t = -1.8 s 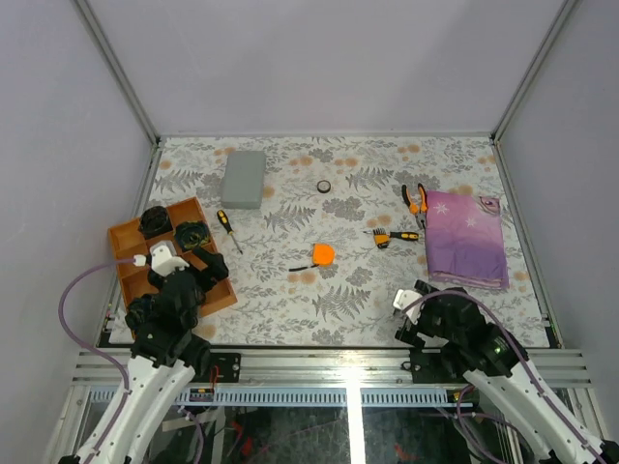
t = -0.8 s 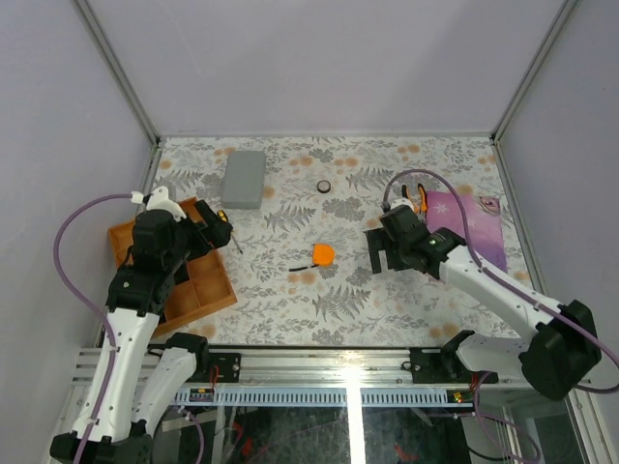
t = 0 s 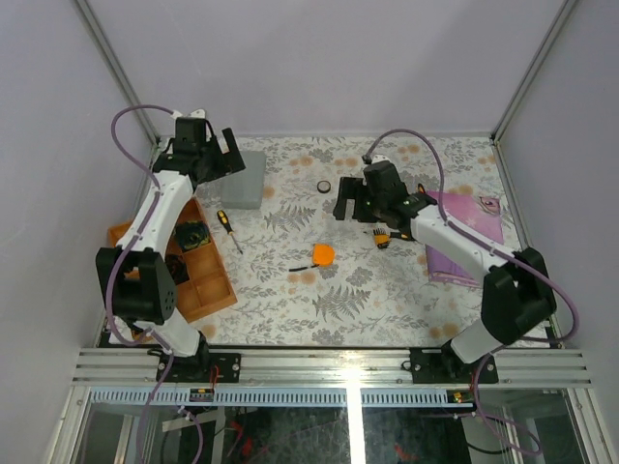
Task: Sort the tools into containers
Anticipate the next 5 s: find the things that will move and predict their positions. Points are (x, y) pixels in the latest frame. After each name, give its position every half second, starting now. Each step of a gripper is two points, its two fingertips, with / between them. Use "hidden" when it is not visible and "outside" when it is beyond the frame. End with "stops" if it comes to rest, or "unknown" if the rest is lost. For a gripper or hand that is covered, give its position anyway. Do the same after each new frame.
grey plastic tool case: (244, 180) (244, 180) (244, 180) (252, 180) (281, 194) (291, 198) (293, 199) (299, 208) (306, 218) (310, 225) (311, 228)
orange tape measure: (323, 254) (323, 254) (323, 254) (323, 254) (323, 254) (323, 254) (323, 254) (324, 256) (328, 259) (335, 264) (338, 266)
robot's left gripper: (206, 175)/(236, 163) (199, 177)/(223, 163) (210, 172)/(231, 160) (228, 177)/(247, 168) (256, 191)/(274, 185) (266, 197)/(280, 192) (270, 197)/(281, 192) (277, 208)/(286, 203) (286, 221)/(295, 216) (289, 231)/(299, 225) (290, 229)/(299, 224)
robot's right gripper: (335, 213)/(364, 214) (304, 208)/(328, 211) (294, 202)/(317, 206) (294, 199)/(316, 203) (309, 193)/(329, 200) (303, 195)/(320, 203) (301, 196)/(312, 203) (309, 202)/(317, 210) (318, 209)/(326, 215) (319, 217)/(328, 221) (319, 224)/(329, 232)

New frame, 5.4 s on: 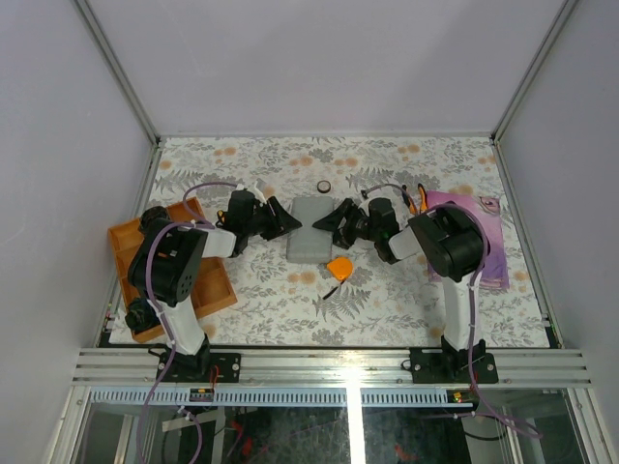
grey plastic tool case: (310, 229) (309, 233) (313, 243) (317, 257) (327, 274) (353, 272) (355, 275) (351, 278) (345, 278) stops
orange tape measure: (339, 268) (339, 268) (341, 268) (342, 268) (347, 268) (368, 266) hidden hidden hidden hidden (377, 263)
robot's left gripper: (290, 227)/(298, 222) (288, 229)/(299, 223) (274, 221)/(295, 211) (244, 231)/(270, 220) (229, 243)/(257, 232) (228, 243)/(256, 233) (220, 241)/(250, 231) (219, 246)/(249, 234) (221, 250)/(251, 237) (237, 264)/(263, 251) (254, 273)/(277, 260)
robot's right gripper: (312, 224)/(320, 235) (310, 229)/(316, 238) (313, 229)/(323, 233) (312, 264)/(326, 264) (319, 273)/(334, 271) (344, 262)/(361, 258) (348, 271)/(364, 263) (333, 281)/(354, 269) (319, 278)/(346, 264) (351, 270)/(379, 265) (349, 278)/(368, 277)

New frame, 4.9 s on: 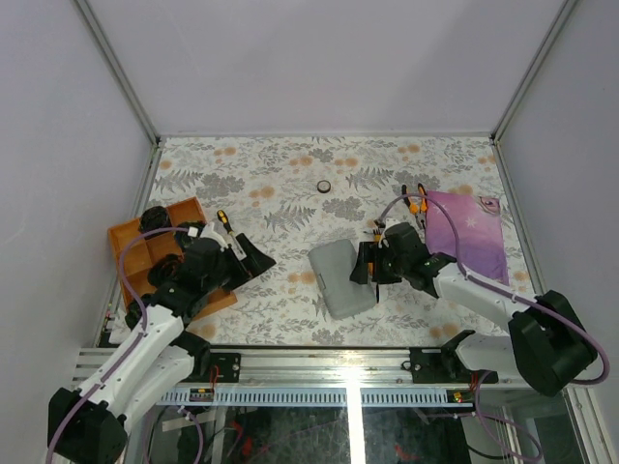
grey plastic tool case: (342, 278) (338, 280) (335, 281) (332, 281) (331, 281) (330, 281) (328, 281) (327, 280) stops
robot's left gripper: (251, 274)/(274, 261) (266, 273)/(288, 262) (272, 276)/(298, 266) (266, 265)/(293, 256) (278, 272)/(299, 265) (289, 283)/(304, 278) (291, 282)/(304, 277) stops
robot's right gripper: (351, 277)/(372, 276) (343, 280)/(360, 280) (346, 264)/(370, 267) (345, 263)/(365, 266) (339, 274)/(353, 277) (338, 275)/(350, 279) (338, 275)/(349, 279) (338, 274)/(348, 277) stops

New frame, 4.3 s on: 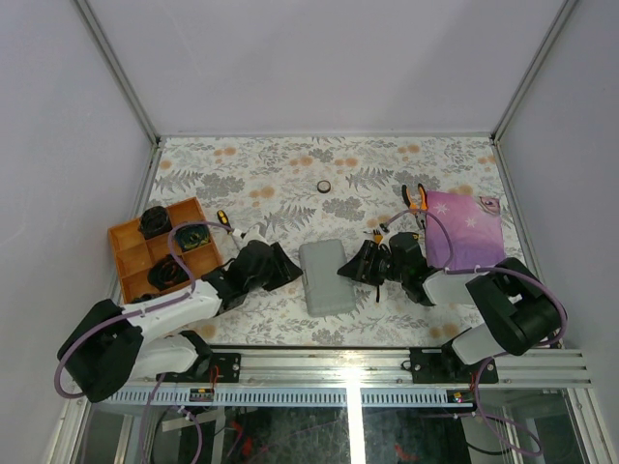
robot's left gripper: (290, 275)/(300, 270) (290, 279)/(301, 274) (294, 275)/(301, 272) (293, 268)/(297, 266) (273, 275)/(275, 275) (267, 271)/(277, 268) (287, 269)/(300, 266) (289, 269)/(297, 267) (294, 263)/(297, 262) (291, 265)/(294, 264) (297, 267)/(298, 266)

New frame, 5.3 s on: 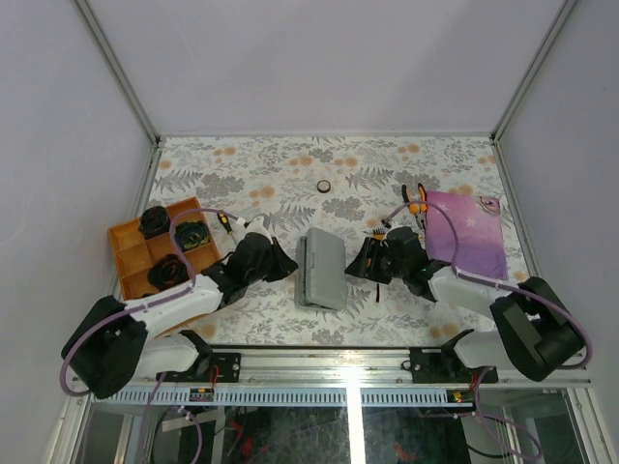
grey plastic tool case: (321, 270) (302, 276) (309, 279) (317, 282) stops
robot's left gripper: (293, 263)/(294, 263) (281, 263)/(283, 263) (286, 252)/(287, 251) (278, 264)/(280, 263) (259, 271)/(270, 267) (260, 273)/(272, 270) (266, 277)/(276, 275) (260, 285)/(270, 282) (256, 280)/(267, 276) (250, 259)/(268, 252) (242, 250)/(267, 243)
robot's right gripper: (347, 270)/(361, 273) (361, 272)/(378, 275) (363, 269)/(381, 273) (353, 269)/(364, 269) (352, 277)/(361, 278) (368, 279)/(379, 281) (363, 289)/(375, 290) (360, 283)/(368, 285) (357, 273)/(364, 274) (352, 245)/(365, 245) (382, 246)/(401, 246)

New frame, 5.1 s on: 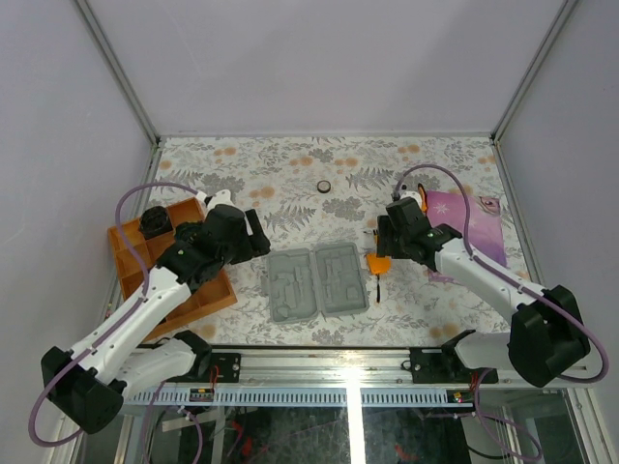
orange tape measure: (378, 263) (378, 263) (380, 263) (382, 263) (384, 256) (377, 246) (349, 240) (326, 232) (322, 226) stops
robot's left gripper: (240, 249)/(266, 241) (235, 252)/(263, 247) (234, 253)/(262, 247) (234, 253)/(262, 248) (233, 252)/(261, 247) (237, 251)/(265, 247) (274, 255)/(295, 253) (297, 254)/(313, 257) (314, 243)/(323, 252) (326, 241)/(328, 245) (326, 238)/(326, 239)
robot's right gripper: (381, 249)/(402, 249) (372, 265)/(397, 262) (370, 265)/(393, 262) (372, 267)/(392, 264) (374, 261)/(394, 258) (372, 250)/(391, 247) (338, 247)/(353, 249) (319, 232)/(327, 235) (315, 225)/(319, 225) stops

